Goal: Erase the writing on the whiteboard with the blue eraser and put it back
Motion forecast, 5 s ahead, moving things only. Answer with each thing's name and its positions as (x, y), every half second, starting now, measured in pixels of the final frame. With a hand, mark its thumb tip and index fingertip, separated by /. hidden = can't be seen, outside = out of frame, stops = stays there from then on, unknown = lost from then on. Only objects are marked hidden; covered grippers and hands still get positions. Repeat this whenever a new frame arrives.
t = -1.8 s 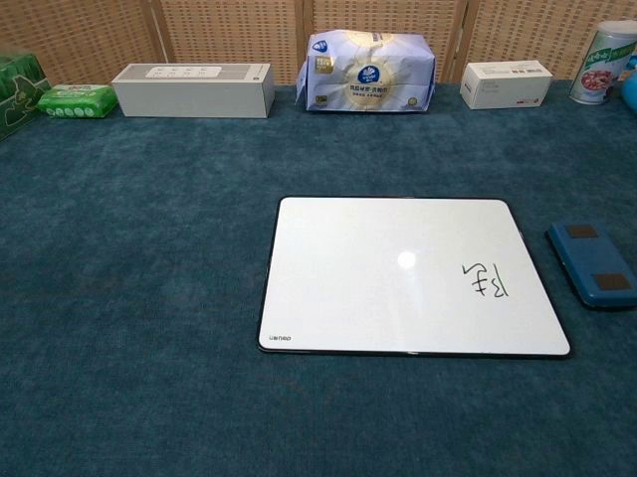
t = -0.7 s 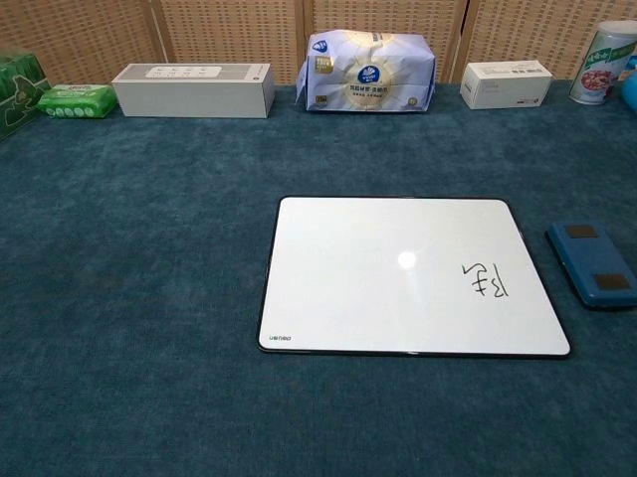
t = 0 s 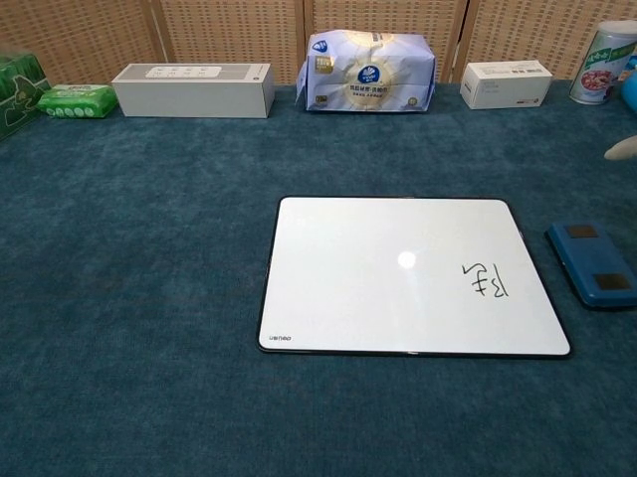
blue eraser: (594, 265) (595, 265) (597, 265) (597, 265) (606, 259) (618, 248) stops
silver five-fingered robot hand: (635, 253)/(607, 156) (635, 288)/(565, 201) (633, 310)/(544, 234) (623, 308)/(552, 241) (624, 291)/(578, 231) (635, 270)/(617, 213) (635, 256)/(616, 194) (635, 260)/(596, 189) (635, 272)/(599, 204) (635, 272)/(610, 217) (635, 269)/(616, 223)

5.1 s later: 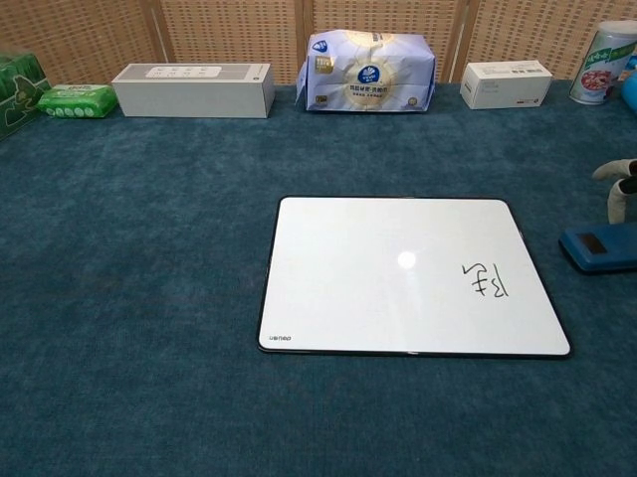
blue eraser: (618, 246) (618, 243) (606, 232) (559, 236) (458, 252) (440, 251) (466, 273) (484, 284) (471, 271) (483, 275) (514, 283)
black-framed whiteboard: (405, 276) (405, 276) (405, 276) (405, 276) (405, 276) (405, 276) (405, 277) (405, 277) (405, 277) (416, 280) (420, 281)
silver five-fingered robot hand: (635, 268)/(617, 225) (635, 264)/(612, 220) (630, 253)/(600, 209) (589, 258)/(551, 210) (489, 275)/(452, 222) (467, 273)/(435, 222) (492, 295)/(459, 245) (510, 307)/(476, 257) (496, 293)/(463, 246) (508, 298)/(475, 249) (539, 306)/(504, 256)

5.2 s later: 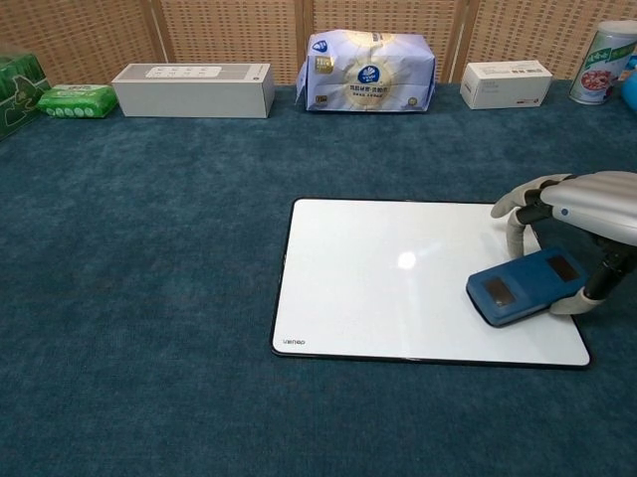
blue eraser: (527, 286) (510, 281) (489, 263) (511, 270) (516, 279) (499, 283) (503, 260) (523, 265) (527, 290) (528, 296) (532, 259)
silver five-fingered robot hand: (552, 309)/(517, 258) (535, 304)/(500, 255) (514, 284)/(480, 238) (535, 293)/(502, 244) (542, 302)/(507, 252) (525, 305)/(489, 256) (529, 280)/(494, 236) (547, 286)/(512, 241) (553, 312)/(514, 262) (556, 316)/(514, 267) (557, 276)/(520, 234)

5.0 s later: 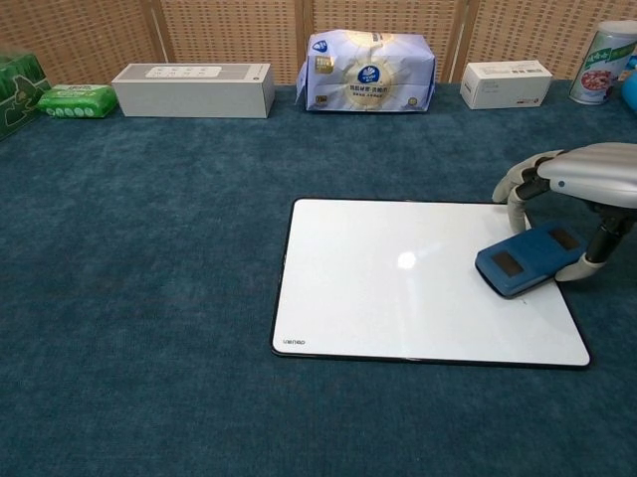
blue eraser: (532, 259) (509, 250) (526, 268) (543, 292) (517, 279) (505, 281) (516, 301) (508, 295) (496, 282) (517, 286) (550, 281)
silver five-fingered robot hand: (557, 276)/(520, 234) (536, 268)/(498, 225) (552, 287)/(514, 242) (569, 315)/(529, 265) (543, 299)/(504, 252) (532, 302)/(492, 254) (544, 323)/(502, 273) (535, 316)/(495, 267) (522, 304)/(486, 255) (543, 309)/(506, 259) (577, 304)/(536, 252)

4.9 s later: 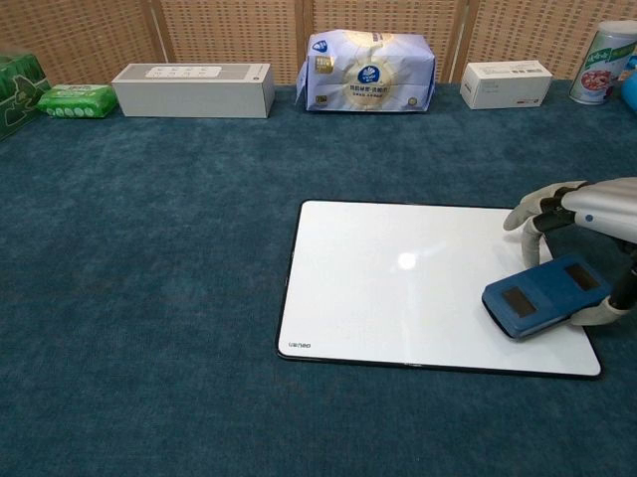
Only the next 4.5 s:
blue eraser: (546, 296) (563, 220) (562, 218) (567, 215) (594, 213) (629, 233) (616, 235) (609, 238) stops
silver five-fingered robot hand: (573, 319)/(532, 267) (590, 246)/(552, 192) (587, 242)/(550, 190) (593, 240)/(557, 188) (614, 238)/(585, 187) (635, 254)/(627, 208) (635, 247)/(605, 189) (625, 218)/(574, 112) outside outside

